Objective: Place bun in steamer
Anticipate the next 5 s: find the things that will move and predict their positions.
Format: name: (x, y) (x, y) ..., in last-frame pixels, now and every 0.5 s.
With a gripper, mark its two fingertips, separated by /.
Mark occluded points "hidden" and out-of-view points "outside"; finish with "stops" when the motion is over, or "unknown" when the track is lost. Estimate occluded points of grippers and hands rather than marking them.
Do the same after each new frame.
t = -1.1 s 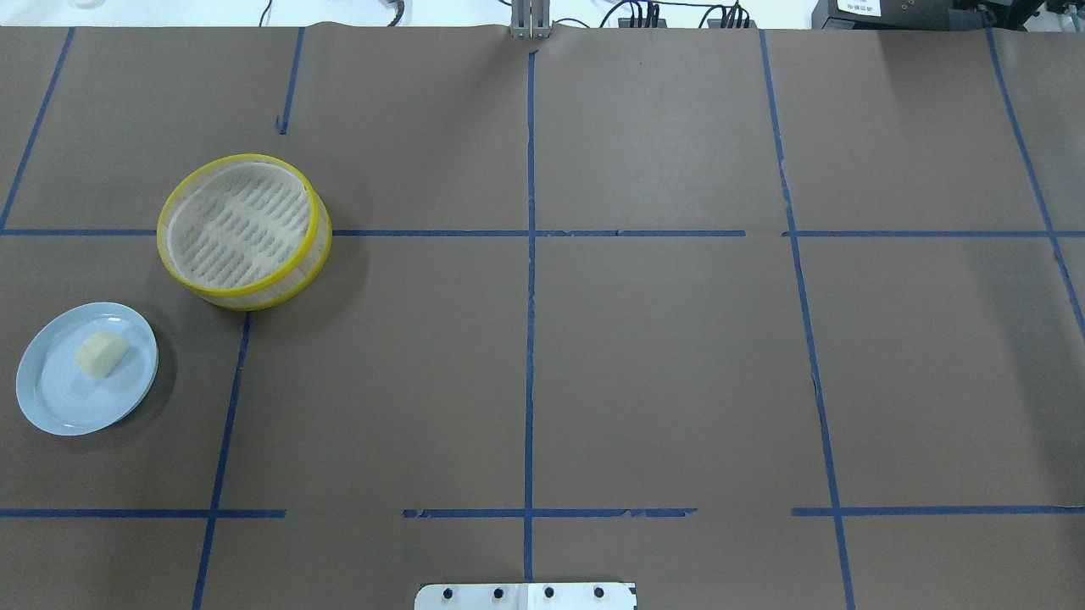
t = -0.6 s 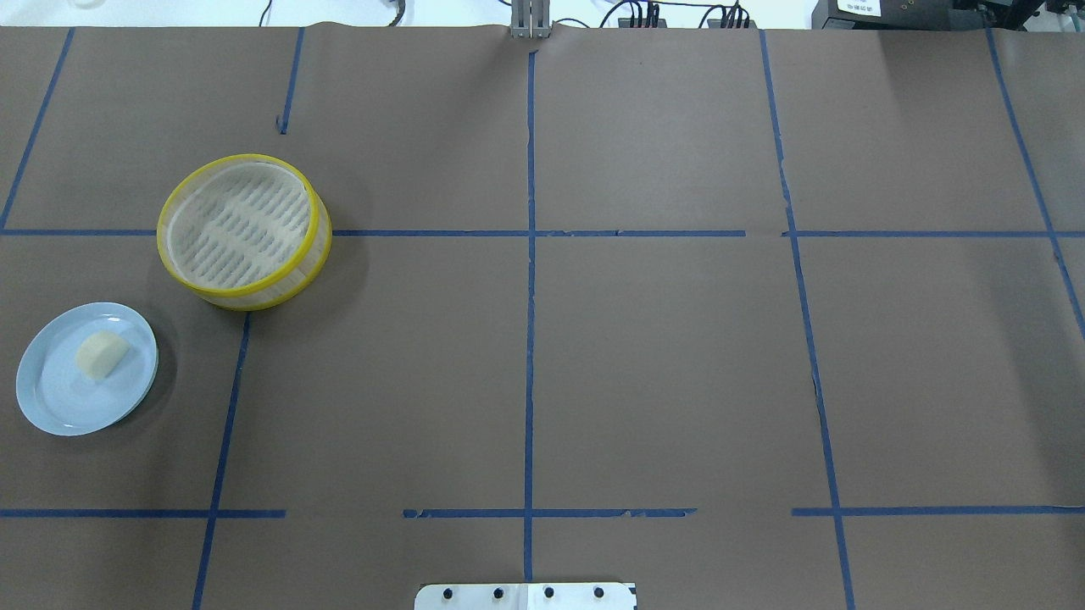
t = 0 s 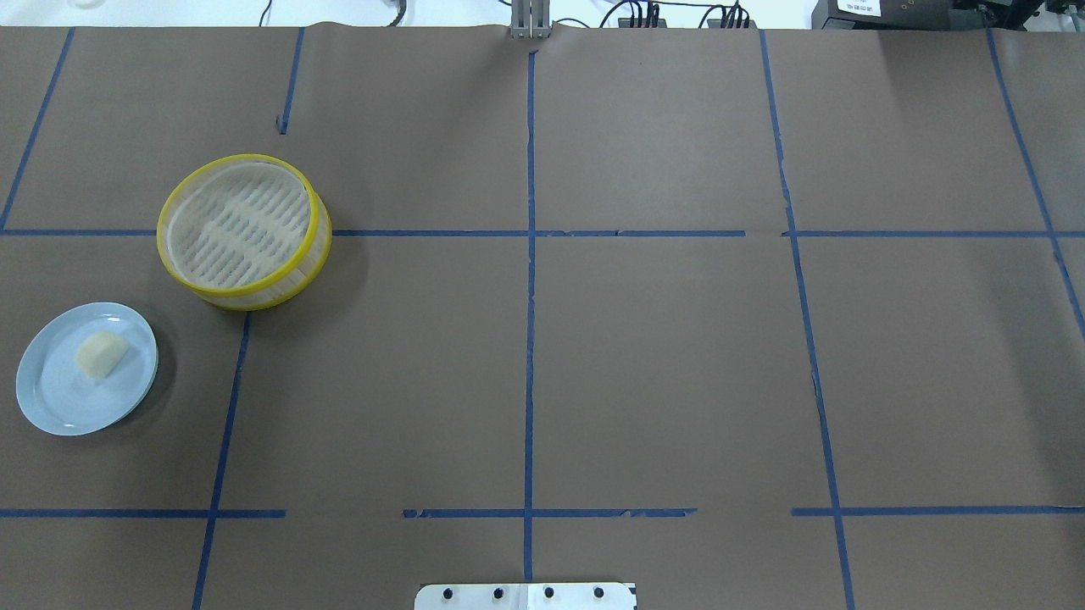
white bun: (100, 354) (100, 354) (100, 354) (100, 354) (100, 354) (100, 354) (100, 354) (102, 354) (104, 353) (98, 346) (68, 327)
robot's left gripper: outside outside outside/(52, 269) (28, 323)/(95, 324) (55, 348)/(119, 349) (63, 355)/(126, 356) (66, 356)/(127, 358) (85, 357)/(123, 358) (96, 357)/(114, 358) (100, 352)/(110, 352) (54, 318)/(66, 319)

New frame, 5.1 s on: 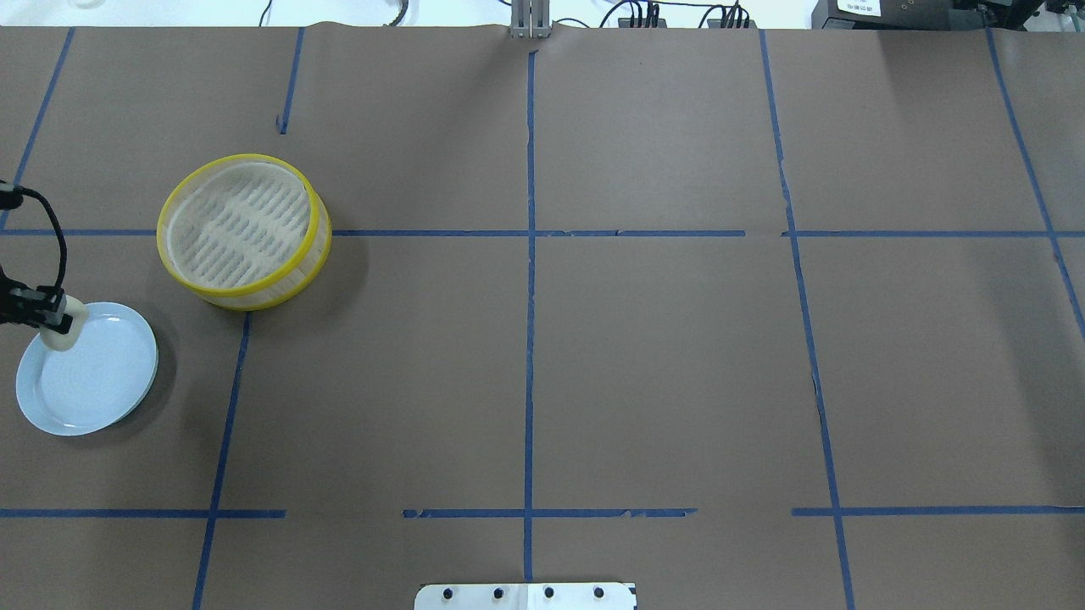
white bun: (63, 324) (122, 206) (200, 195) (242, 208) (240, 215) stops
robot's left gripper: (48, 302)/(61, 303) (108, 195)/(120, 196) (219, 191)/(229, 192) (242, 210)/(251, 211) (232, 220)/(244, 222) (219, 215)/(257, 221) (175, 179)/(238, 189) (31, 115)/(102, 131) outside outside outside

